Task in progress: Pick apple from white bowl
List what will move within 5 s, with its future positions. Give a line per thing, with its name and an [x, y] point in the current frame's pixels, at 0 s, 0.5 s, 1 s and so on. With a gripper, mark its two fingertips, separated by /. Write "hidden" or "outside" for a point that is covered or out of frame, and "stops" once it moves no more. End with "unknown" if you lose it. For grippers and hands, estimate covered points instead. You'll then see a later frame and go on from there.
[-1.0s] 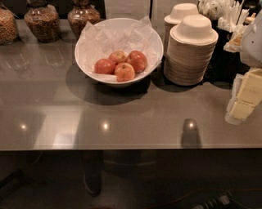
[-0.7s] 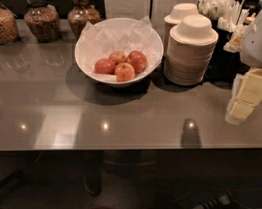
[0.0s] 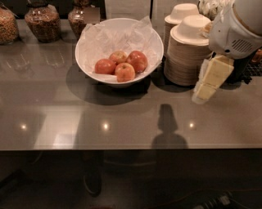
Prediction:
robot gripper with beige fingers: [197, 101]/[195, 35] [178, 87]/[180, 23] [160, 72]/[164, 11] [154, 68]/[154, 7] [147, 64]/[143, 4] [142, 62]/[136, 15] [139, 62]/[133, 26] [137, 65]/[132, 36] [137, 69]/[130, 43] [137, 72]/[130, 47] [137, 75]/[129, 51]

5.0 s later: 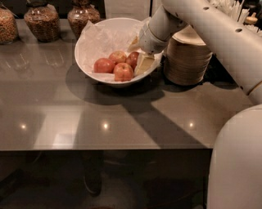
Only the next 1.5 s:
red apple: [136, 62] [136, 61] [138, 58] [141, 54]
robot gripper with beige fingers: [137, 75]/[129, 51] [136, 75]/[128, 52] [137, 72]/[130, 49] [140, 67]/[133, 45]

